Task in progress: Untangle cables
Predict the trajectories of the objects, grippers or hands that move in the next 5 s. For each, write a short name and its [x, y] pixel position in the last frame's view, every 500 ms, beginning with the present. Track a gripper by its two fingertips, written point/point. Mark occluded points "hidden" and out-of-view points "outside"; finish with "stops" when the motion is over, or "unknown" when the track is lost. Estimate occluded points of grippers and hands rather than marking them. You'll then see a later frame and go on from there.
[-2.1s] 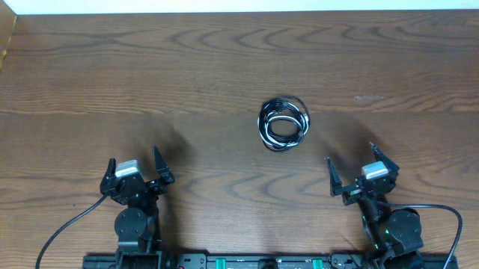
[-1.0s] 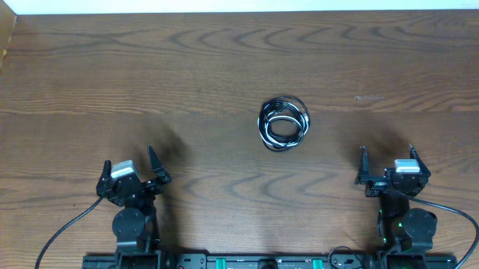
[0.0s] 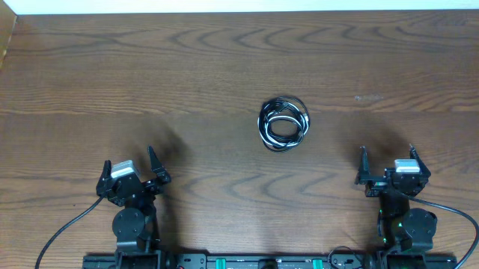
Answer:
robot's left gripper: [111, 160]/[150, 148] [111, 160]/[150, 148] [111, 160]/[150, 148] [108, 154]/[153, 147] [61, 115]/[121, 107] [65, 49]/[122, 47] [87, 15]/[140, 23] [123, 32]/[167, 41] [111, 29]/[160, 38] [111, 30]/[160, 40] [113, 35]/[161, 45]

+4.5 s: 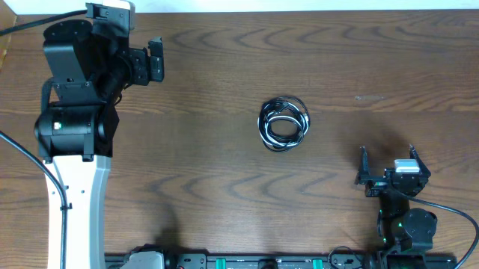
robot's left gripper: [111, 30]/[160, 40] [113, 35]/[161, 45] [111, 31]/[160, 41] [112, 31]/[161, 41] [113, 30]/[161, 39] [116, 30]/[163, 40] [121, 32]/[166, 41] [121, 33]/[166, 42] [134, 36]/[175, 45] [139, 36]/[180, 45] [150, 37]/[188, 48]
robot's right gripper: [364, 150]/[409, 149] [359, 151]/[403, 147] [353, 153]/[396, 146] [355, 149]/[397, 144] [362, 149]/[407, 144] [384, 123]/[440, 117] [412, 52]/outside [402, 19]/[464, 9] [383, 30]/[435, 21] [372, 58]/[419, 49] [368, 64]/[414, 56]

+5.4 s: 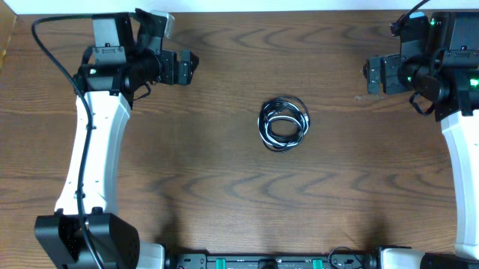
robot's left gripper: [163, 50]/[197, 60] [171, 74]/[203, 79] [220, 83]/[250, 96] [236, 98]/[264, 109] [244, 99]/[271, 111] [247, 103]/[274, 114] [253, 111]/[279, 121] [254, 109]/[280, 119] [251, 110]/[278, 121] [254, 109]/[282, 119] [247, 110]/[275, 120]
robot's right gripper: [365, 69]/[410, 60] [362, 72]/[406, 63] [361, 74]/[405, 65] [361, 74]/[404, 65] [359, 76]/[402, 66] [358, 77]/[400, 67] [356, 78]/[398, 69] [356, 79]/[398, 70] [352, 80]/[394, 71] stops

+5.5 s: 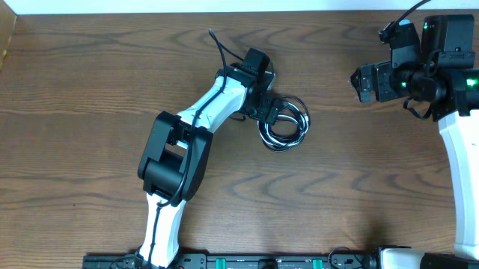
black cable: [284, 123] [284, 128] [285, 133] [285, 138] [281, 118] [278, 97] [280, 95] stops
white cable: [284, 125] [284, 130] [284, 135] [284, 140] [280, 119] [276, 98] stops
robot's left gripper: [246, 111]/[275, 121] [247, 115]/[273, 129] [257, 124]/[269, 131] [267, 135]/[269, 136] [259, 127]/[260, 128] [255, 85]/[257, 86] [263, 87]/[264, 88] [264, 83]/[265, 84] [265, 84]/[266, 86] [264, 84]/[265, 85] [261, 83]/[262, 84]
robot's right gripper: [353, 78]/[394, 68] [351, 78]/[393, 68] [351, 78]/[392, 68] [351, 78]/[392, 68] [351, 79]/[392, 68] [343, 85]/[382, 74] [309, 98]/[341, 78] [294, 101]/[324, 83] [293, 97]/[325, 81] [295, 95]/[329, 82] [296, 83]/[332, 68]

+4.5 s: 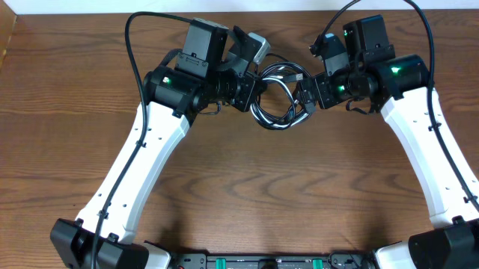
black cable: [281, 94] [280, 93] [280, 94] [279, 95] [279, 96] [278, 96] [276, 93] [267, 89] [352, 108] [414, 129] [389, 136]
white cable: [280, 97] [278, 96] [278, 97] [278, 97] [277, 98] [276, 99] [257, 95] [226, 87] [328, 134] [416, 141] [397, 143]
robot's left gripper: [264, 84]/[265, 85] [261, 83]/[262, 84] [260, 84]/[262, 85] [260, 84]/[262, 86] [260, 85]/[262, 87] [259, 85]/[262, 87] [252, 86]/[256, 88] [205, 68]/[210, 70] [98, 56]/[103, 56] [114, 62]/[123, 61] [168, 59]/[180, 60]
robot's right gripper: [295, 95]/[329, 82] [296, 83]/[332, 68] [297, 85]/[332, 71] [297, 88]/[330, 76] [289, 93]/[315, 81] [299, 88]/[299, 88] [333, 80]/[333, 80] [397, 77]/[397, 77] [468, 90]/[468, 90] [451, 86]/[451, 86] [363, 73]/[363, 73]

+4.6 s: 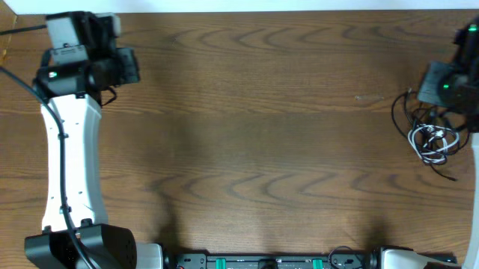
black cable: [427, 133] [379, 136] [331, 139] [286, 146] [270, 155] [266, 155] [266, 155] [267, 155] [265, 153] [258, 144] [264, 117]
white cable: [433, 142] [388, 143] [342, 144] [306, 144] [307, 142] [308, 140] [308, 141] [308, 141] [304, 141] [292, 133] [291, 106]
robot's left gripper: [129, 60]/[138, 59] [172, 59]/[183, 60] [176, 59]/[187, 61] [180, 60]/[191, 62] [197, 63]/[209, 67] [200, 64]/[213, 68] [199, 63]/[213, 68] [197, 63]/[215, 69] [197, 63]/[216, 69] [197, 63]/[216, 69] [211, 67]/[232, 77]
robot's right gripper: [435, 81]/[435, 81] [351, 76]/[351, 76] [290, 93]/[290, 93] [272, 112]/[314, 89] [294, 107]/[329, 94] [298, 122]/[328, 114] [302, 137]/[331, 129] [302, 146]/[331, 138] [315, 156]/[318, 155] [299, 140]/[299, 140] [302, 98]/[302, 98]

